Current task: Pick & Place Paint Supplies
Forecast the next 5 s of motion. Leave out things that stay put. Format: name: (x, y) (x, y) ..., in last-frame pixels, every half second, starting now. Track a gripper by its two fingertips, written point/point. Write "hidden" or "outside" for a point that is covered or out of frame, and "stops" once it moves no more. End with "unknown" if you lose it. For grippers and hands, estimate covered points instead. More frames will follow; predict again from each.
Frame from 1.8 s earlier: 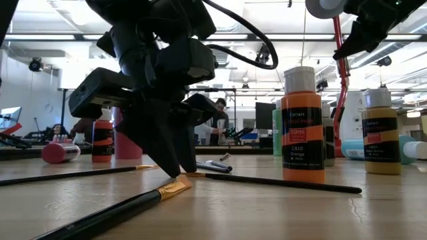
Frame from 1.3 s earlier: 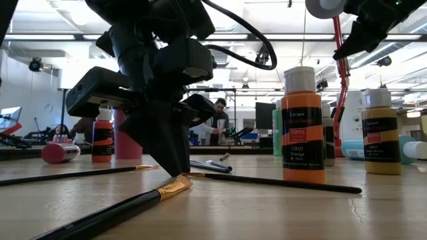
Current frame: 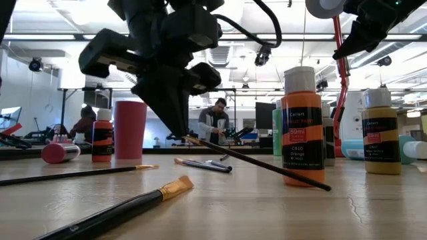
thin black paintbrush: (258, 163) (221, 137) (190, 108) (170, 88) (154, 76) (140, 68) (131, 80) (122, 92) (121, 110) (128, 121) (136, 125)
robot's left gripper: (180, 131)/(180, 131) (174, 91)/(174, 91) (164, 67)/(164, 67) (158, 37)/(158, 37) (139, 14)/(139, 14) (115, 44)/(115, 44) (104, 47)/(104, 47) (100, 54)/(100, 54) (109, 74)/(109, 74) (127, 86)/(127, 86) (128, 94)/(128, 94)

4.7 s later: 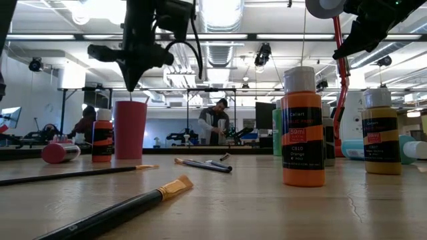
pink cup: (129, 129) (142, 130) stops
robot's left gripper: (128, 91)/(128, 91) (130, 93)/(128, 93) (133, 91)/(128, 91) (160, 58)/(156, 60) (170, 34)/(168, 35) (177, 17)/(178, 18) (179, 2)/(181, 1) (173, 0)/outside (174, 2)/outside (181, 0)/outside outside

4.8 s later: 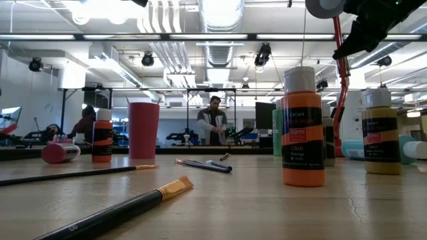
teal paint bottle: (384, 149) (384, 149) (384, 149) (384, 149) (384, 149) (384, 149) (384, 149) (384, 149) (383, 149) (379, 135) (372, 98)
robot's left gripper: outside outside (177, 1)/outside (176, 1)/outside (176, 5)/(175, 1) (175, 21)/(174, 20) (173, 33)/(173, 32) stops
robot's right gripper: (333, 58)/(333, 58) (333, 58)/(333, 58) (327, 52)/(327, 52) (306, 30)/(306, 30) (364, 57)/(365, 58) (390, 83)/(401, 87) (390, 106)/(406, 108) (406, 131)/(425, 133) (420, 160)/outside (403, 164)/(421, 164) (409, 163)/(418, 163)

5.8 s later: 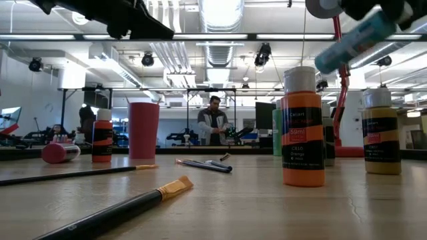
teal paint bottle: (361, 39) (358, 14) hidden hidden hidden hidden hidden hidden hidden hidden hidden
robot's left gripper: (172, 34)/(172, 36) (171, 35)/(171, 37) (171, 34)/(172, 36) (173, 28)/(174, 30) (173, 25)/(175, 27) (174, 21)/(175, 23) stops
robot's right gripper: (396, 18)/(404, 24) outside outside outside outside outside stops

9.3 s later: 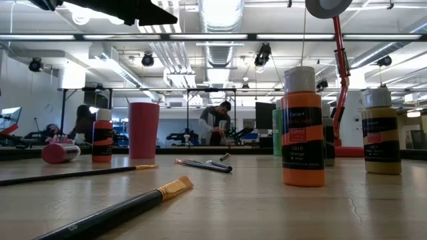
green paint bottle: (281, 130) (281, 130) (281, 130) (281, 130) (281, 130) (281, 130) (281, 130) (281, 129) (277, 120) (276, 93) (298, 58)
robot's right gripper: outside outside (290, 22)/(290, 22) (283, 68)/(283, 68) (288, 82)/(288, 83) (282, 93)/(289, 96) (273, 103)/(282, 105) (273, 108)/(279, 109) (268, 93)/(271, 95) (271, 61)/(270, 66) (292, 25)/(285, 32)

